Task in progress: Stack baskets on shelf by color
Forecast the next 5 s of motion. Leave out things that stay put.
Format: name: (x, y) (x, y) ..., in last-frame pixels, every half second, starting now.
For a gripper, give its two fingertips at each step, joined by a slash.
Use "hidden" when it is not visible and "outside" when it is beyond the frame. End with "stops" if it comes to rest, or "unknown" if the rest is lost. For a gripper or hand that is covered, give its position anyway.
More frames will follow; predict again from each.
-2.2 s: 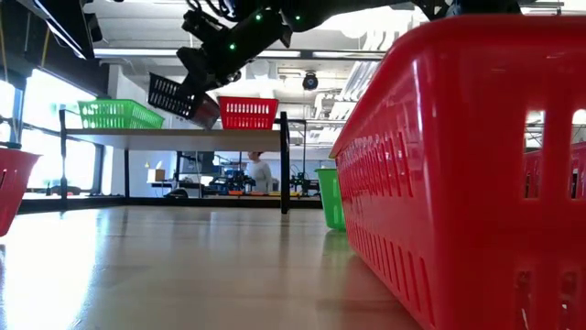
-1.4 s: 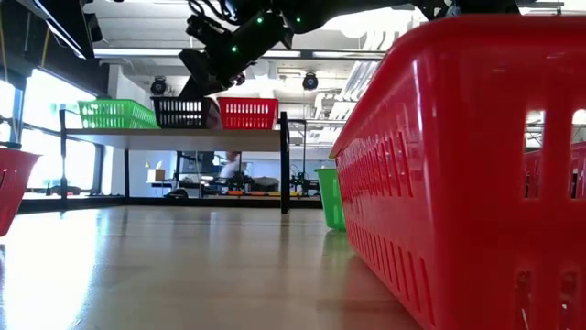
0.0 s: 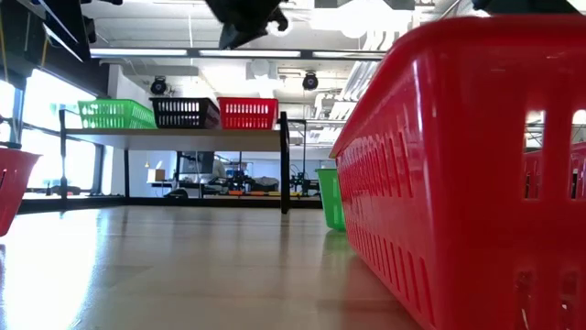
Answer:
red plastic basket: (6, 189) (6, 189) (6, 189) (6, 189) (6, 189) (9, 190) (12, 191) (56, 159) (109, 119) (164, 88) (197, 77)
robot's left gripper: (88, 60)/(84, 43) (45, 55)/(53, 37) outside/(11, 54) outside outside outside outside outside (94, 149)/(94, 149) (166, 116)/(166, 116) (184, 108)/(184, 108)
robot's right gripper: (222, 46)/(228, 46) (225, 34)/(231, 36) (232, 43)/(236, 45) (230, 34)/(233, 37) (227, 22)/(230, 25) (226, 10)/(229, 14) outside outside outside outside (192, 37)/(197, 53)

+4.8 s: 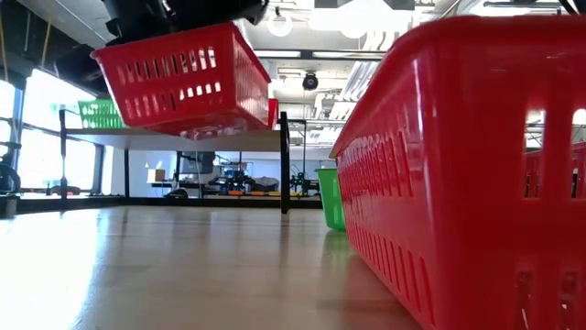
red plastic basket: (185, 81) (214, 72) (236, 89) (258, 105) (263, 80) (263, 46) (263, 29) (260, 29) (256, 33) (262, 29) (259, 43)
robot's left gripper: (178, 112)/(179, 112) (194, 103)/(195, 102) (190, 106)/(198, 102) (184, 109)/(203, 96) (184, 82)/(199, 68) (190, 44)/(199, 30) (188, 38)/(195, 25) (165, 60)/(170, 51) (159, 64)/(165, 55) stops
robot's right gripper: (172, 13)/(178, 35) (210, 63)/(214, 74) (217, 70)/(217, 71) (259, 91)/(259, 91) (291, 62)/(291, 62) outside (252, 14)/(252, 14) (254, 28)/(254, 28) (251, 42)/(251, 42) (254, 21)/(254, 21) (252, 28)/(252, 28)

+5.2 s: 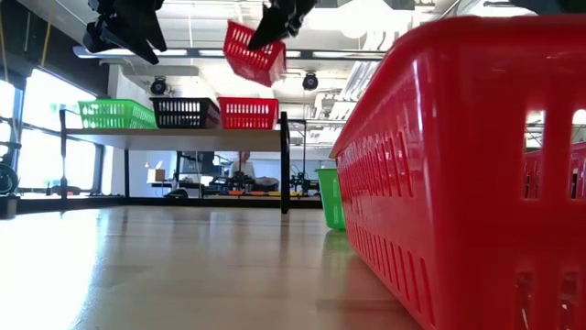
red plastic basket: (255, 53) (255, 80) (254, 91) (254, 92) (253, 99) (252, 107) stops
robot's right gripper: (250, 50)/(250, 50) (252, 81)/(252, 81) (251, 94)/(251, 94) (251, 95)/(251, 95) (251, 95)/(253, 95) (250, 69)/(254, 69) (275, 70)/(281, 73) (310, 71)/(314, 74) (370, 101)/(370, 101) (405, 113)/(412, 117) (423, 159)/(440, 161)

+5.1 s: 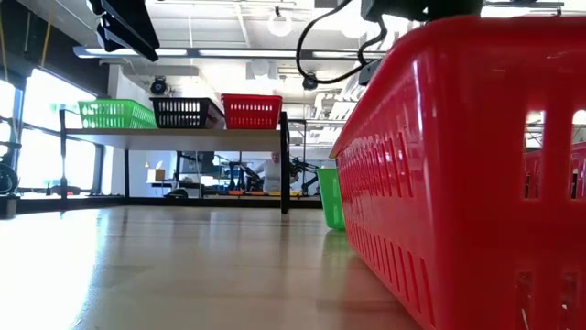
green plastic basket: (357, 199) (356, 199) (329, 184) (289, 135) (269, 110) (255, 106) (238, 99) (221, 91) (211, 94) (196, 74) (166, 39)
robot's left gripper: (156, 60)/(158, 51) (169, 52)/(168, 43) (199, 48)/(196, 40) (207, 63)/(202, 58) (218, 62)/(210, 58) (224, 63)/(213, 61) (218, 93)/(207, 95) (210, 100)/(204, 102) (198, 99)/(198, 100) (176, 70)/(176, 70) (144, 20)/(144, 20)
robot's right gripper: (417, 164)/(434, 167) (413, 197)/(431, 201) (383, 188)/(384, 189) (329, 138)/(329, 138) (318, 114)/(318, 114) (295, 129)/(295, 129) (282, 109)/(282, 109) (269, 83)/(269, 83) (265, 80)/(270, 84) (268, 35)/(283, 52) (275, 19)/(288, 37)

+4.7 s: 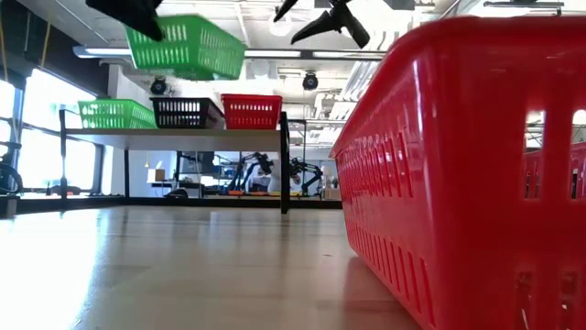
green plastic basket: (186, 48) (148, 32) (133, 17) (124, 33) (130, 54) (129, 61) (129, 68) (128, 79) (127, 86) stops
robot's left gripper: (162, 41)/(162, 41) (132, 24)/(132, 24) (120, 11)/(120, 11) (107, 28)/(107, 28) (119, 54)/(119, 54) (118, 54)/(118, 54) (116, 64)/(116, 64) (115, 73)/(115, 73) (120, 80)/(120, 80) stops
robot's right gripper: (275, 21)/(288, 39) (276, 20)/(290, 38) (277, 28)/(290, 44) (278, 41)/(288, 56) (282, 48)/(290, 62) (284, 52)/(292, 64) (286, 55)/(293, 66) stops

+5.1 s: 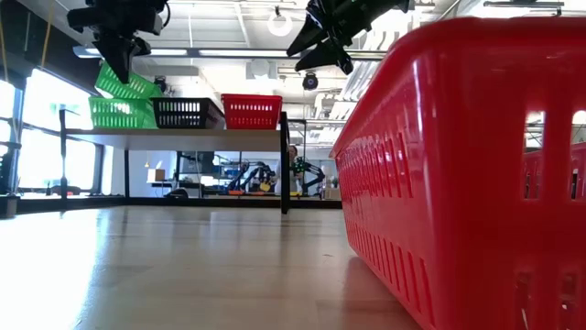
green plastic basket: (127, 88) (125, 91) (122, 96) (122, 97) (122, 97) (122, 97) (122, 97) (122, 97) (122, 97) (122, 98) (126, 108)
robot's left gripper: (125, 81)/(125, 81) (124, 82)/(121, 81) (125, 83)/(121, 81) (134, 70)/(134, 68) (130, 66)/(137, 65) (125, 56)/(136, 58) (126, 62)/(138, 64) (115, 59)/(127, 61) (100, 59)/(113, 62) (102, 69)/(115, 74) (107, 83)/(119, 88)
robot's right gripper: (287, 55)/(294, 68) (287, 55)/(294, 68) (287, 55)/(294, 68) (286, 53)/(293, 66) (286, 53)/(292, 65) (293, 63)/(298, 73) (300, 72)/(305, 81) stops

